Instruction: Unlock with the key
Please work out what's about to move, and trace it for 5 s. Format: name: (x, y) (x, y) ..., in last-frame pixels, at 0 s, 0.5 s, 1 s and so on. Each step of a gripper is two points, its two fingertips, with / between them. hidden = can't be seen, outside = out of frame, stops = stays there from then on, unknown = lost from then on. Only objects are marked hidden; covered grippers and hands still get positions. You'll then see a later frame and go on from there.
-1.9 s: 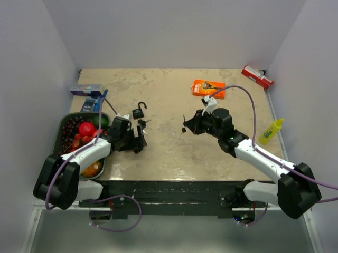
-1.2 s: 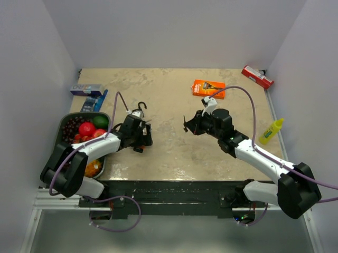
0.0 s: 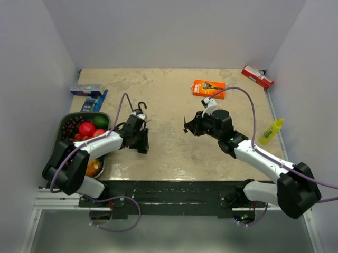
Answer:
orange and black padlock: (143, 148) (166, 117) (161, 109) (154, 109) (150, 109) (150, 109) (150, 109) (150, 109) (150, 108) (151, 107) (151, 105)
black-headed keys on a ring: (185, 126) (187, 126) (180, 124) (166, 133) (153, 139) (149, 131) (153, 126) (153, 125) (152, 124) (151, 122) (152, 120)
robot's left gripper: (140, 146)/(148, 147) (163, 116)/(169, 116) (159, 108)/(164, 108) (150, 108)/(156, 107) (147, 108)/(153, 107) (147, 109)/(153, 108) (147, 110)/(153, 108) (147, 109)/(153, 107) (147, 109)/(153, 107) (148, 107)/(154, 105) (148, 106)/(154, 105)
robot's right gripper: (186, 125)/(186, 125) (188, 124)/(188, 124) (181, 123)/(181, 123) (164, 134)/(164, 134) (154, 137)/(154, 137) (149, 126)/(149, 126) (153, 124)/(153, 124) (153, 123)/(153, 123) (153, 121)/(153, 121) (153, 118)/(153, 118) (153, 116)/(153, 116)

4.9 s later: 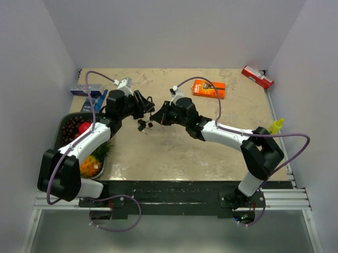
orange and black padlock: (151, 105) (153, 105) (156, 104) (158, 103) (162, 104) (162, 117) (161, 120) stops
black-headed keys on a ring: (151, 121) (154, 119) (156, 118) (158, 115) (161, 117) (161, 129) (160, 132) stops
robot's left gripper: (148, 106)/(154, 105) (151, 106)/(157, 105) (153, 105)/(159, 104) (155, 104)/(161, 103) (159, 106)/(165, 105) (159, 117)/(166, 116) (159, 120)/(165, 119) stops
robot's right gripper: (152, 117)/(152, 117) (155, 114)/(155, 114) (157, 112)/(157, 112) (158, 110)/(158, 110) (162, 113)/(162, 113) (160, 125)/(162, 125) (157, 127)/(166, 126) (160, 131)/(168, 130) (160, 133)/(164, 132) (159, 132)/(163, 132) (158, 132)/(160, 131)

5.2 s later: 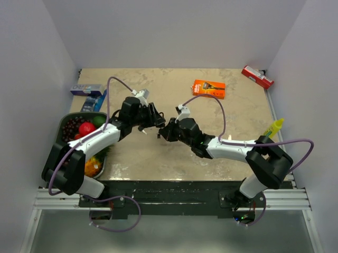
orange and black padlock: (161, 121) (162, 119) (166, 115) (172, 109) (174, 107) (174, 108) (173, 111) (170, 123) (172, 134) (171, 134) (170, 132)
black-headed keys on a ring: (160, 133) (161, 131) (166, 129) (170, 124) (172, 122) (172, 123) (172, 126) (166, 134) (167, 147) (167, 147) (166, 144)
robot's left gripper: (158, 121)/(165, 120) (160, 119)/(166, 118) (164, 117)/(170, 116) (169, 110)/(175, 111) (172, 108)/(177, 110) (174, 107)/(178, 109) (170, 114)/(175, 115) (169, 123)/(173, 125) (173, 135)/(173, 138) (173, 134)/(173, 138) (171, 131)/(172, 135)
robot's right gripper: (160, 131)/(160, 131) (162, 129)/(162, 129) (166, 126)/(166, 126) (171, 120)/(171, 120) (173, 119)/(173, 119) (174, 118)/(174, 118) (178, 117)/(183, 115) (178, 118)/(186, 113) (166, 130)/(172, 121) (166, 133)/(170, 126) (168, 130)/(172, 125)

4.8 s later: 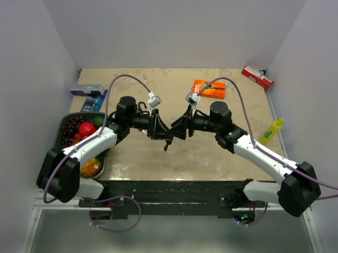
orange and black padlock: (171, 133) (170, 130) (164, 132) (159, 134) (155, 133) (153, 131) stops
black-headed keys on a ring: (167, 145) (166, 143) (159, 143) (153, 146) stops
robot's left gripper: (172, 133)/(173, 137) (169, 129)/(171, 133) (160, 129)/(165, 132) (156, 133)/(162, 134) (152, 134)/(158, 134) (149, 131)/(156, 131) (149, 131)/(155, 131) (146, 129)/(158, 130) (125, 109)/(141, 108) (115, 106)/(132, 104) (115, 106)/(132, 104)
robot's right gripper: (167, 132)/(170, 125) (171, 126)/(171, 126) (166, 125)/(167, 124) (168, 129)/(177, 127) (169, 132)/(179, 130) (170, 133)/(180, 131) (171, 132)/(181, 131) (172, 133)/(182, 131) (158, 134)/(169, 131) (149, 138)/(160, 136) (146, 134)/(157, 132)

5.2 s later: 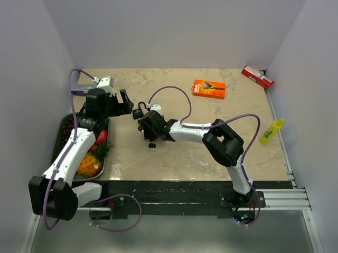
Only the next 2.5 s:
orange and black padlock: (151, 132) (155, 124) (159, 113) (158, 108) stops
black-headed keys on a ring: (152, 145) (156, 137) (160, 126) (160, 120) stops
robot's left gripper: (115, 106)/(132, 104) (116, 106)/(133, 104) (117, 106)/(134, 105) (119, 107)/(135, 106) (118, 109)/(135, 108) (108, 101)/(127, 101)
robot's right gripper: (147, 134)/(157, 132) (151, 130)/(159, 128) (156, 113)/(164, 112) (152, 111)/(160, 109) (157, 109)/(170, 107) (183, 96)/(197, 96)

